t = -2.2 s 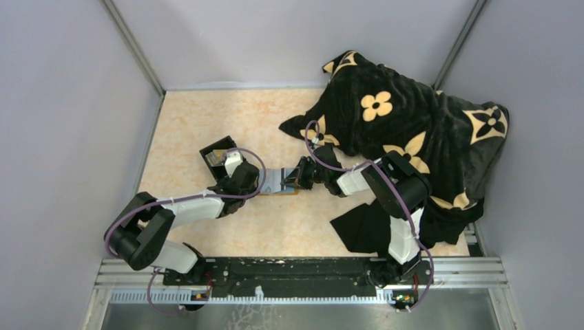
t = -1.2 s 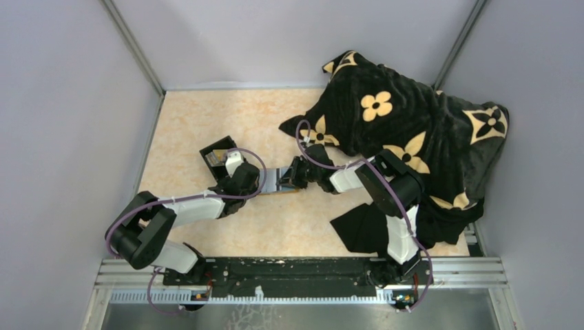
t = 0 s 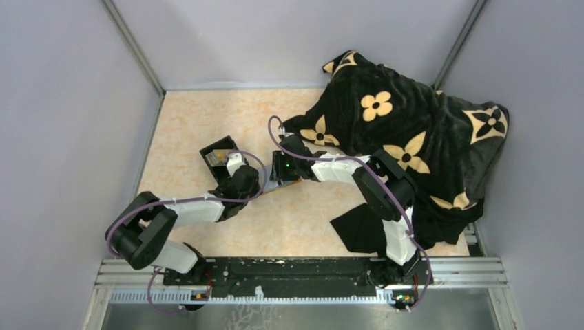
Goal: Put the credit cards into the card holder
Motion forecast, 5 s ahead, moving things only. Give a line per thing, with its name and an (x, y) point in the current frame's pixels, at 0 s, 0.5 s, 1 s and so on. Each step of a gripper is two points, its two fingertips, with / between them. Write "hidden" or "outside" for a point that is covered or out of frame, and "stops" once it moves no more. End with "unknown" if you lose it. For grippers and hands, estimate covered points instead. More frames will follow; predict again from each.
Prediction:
grey credit card with black stripe: (279, 176) (278, 176) (277, 175) (277, 175) hidden hidden (288, 170) (290, 168) (289, 168) (287, 167) (284, 167)
robot's left gripper: (256, 186)/(259, 185) (256, 186)/(259, 185) (258, 186)/(261, 185) (258, 187)/(261, 186) (257, 188)/(260, 187) (258, 187)/(262, 186) (262, 183)/(265, 182) (264, 181)/(267, 180) stops
robot's right gripper: (271, 179)/(279, 179) (271, 178)/(281, 177) (270, 179)/(281, 176) (270, 179)/(281, 176) (277, 173)/(289, 170) (278, 173)/(290, 170) (285, 165)/(288, 164) (292, 166)/(292, 165) (289, 166)/(289, 166) (286, 166)/(286, 166) (282, 166)/(284, 165)

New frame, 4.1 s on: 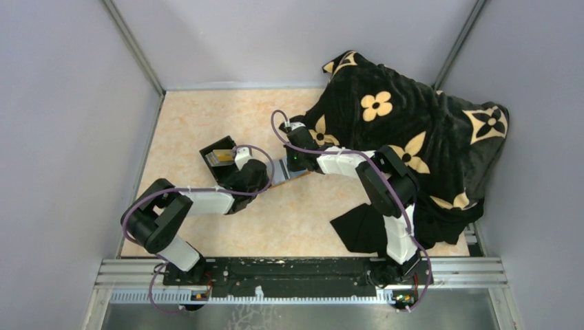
robot's left gripper: (265, 180)/(268, 178) (265, 179)/(268, 178) (264, 179)/(267, 178) (263, 180)/(266, 178) (268, 175)/(270, 174) (268, 175)/(271, 174) (268, 175)/(271, 174) (268, 174)/(271, 173) (269, 174)/(271, 173) (270, 173)/(272, 173) (266, 175)/(277, 171)
robot's right gripper: (288, 166)/(288, 166) (285, 166)/(285, 166) (281, 166)/(286, 165) (294, 162)/(304, 161) (301, 159)/(312, 161) (309, 159)/(319, 162) (306, 155)/(316, 157) (303, 155)/(311, 158) (296, 161)/(304, 165) (295, 165)/(303, 168) (306, 165)/(306, 165)

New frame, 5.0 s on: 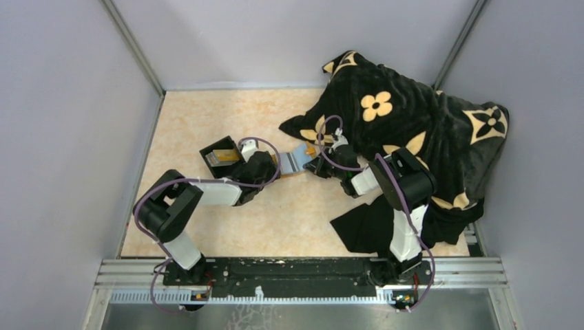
orange card holder with blue sleeves: (294, 161) (295, 170) (295, 174) (294, 174) (290, 176) (282, 181) (278, 184) (283, 182) (286, 181) stops
grey credit card with black stripe: (295, 162) (295, 170) (295, 174) (294, 174) (290, 176) (283, 181) (277, 184) hidden hidden hidden hidden
robot's left gripper: (267, 175)/(277, 171) (264, 180)/(278, 174) (273, 180)/(286, 173) (277, 183)/(289, 176) (271, 188)/(283, 181) (260, 195)/(273, 188) (261, 191)/(274, 184) (271, 180)/(284, 174) (275, 179)/(288, 173) stops
robot's right gripper: (306, 165)/(306, 165) (306, 174)/(306, 174) (305, 173)/(305, 173) (304, 173)/(304, 173) (298, 185)/(298, 185) (289, 189)/(290, 190) (287, 189)/(287, 189) (286, 190)/(286, 190) (286, 190)/(286, 190) (279, 188)/(287, 190) (288, 191)/(298, 192)

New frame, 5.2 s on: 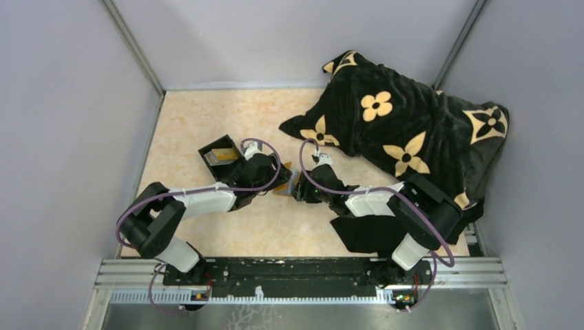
robot's right gripper: (293, 193)/(303, 193) (300, 189)/(311, 189) (301, 187)/(312, 185) (300, 190)/(311, 188) (299, 191)/(310, 188) (297, 190)/(308, 188) (298, 186)/(309, 184) (302, 183)/(312, 181) (305, 179)/(316, 178) stops

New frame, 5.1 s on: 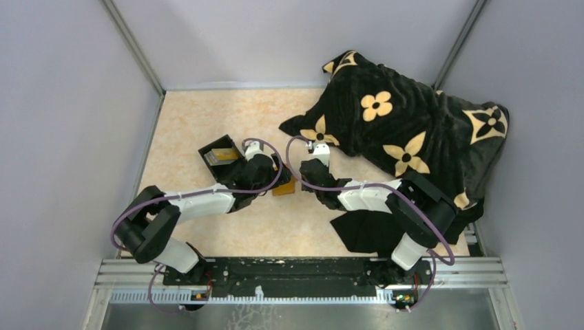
robot's left gripper: (274, 177)/(291, 171) (264, 179)/(280, 174) (262, 189)/(278, 184) (269, 185)/(284, 180) (272, 184)/(287, 180) (272, 189)/(285, 183) stops
robot's right gripper: (306, 177)/(316, 176) (301, 173)/(310, 172) (293, 172)/(302, 169) (292, 174)/(301, 171) (290, 172)/(300, 170) (290, 173)/(298, 171) (291, 175)/(297, 174) stops

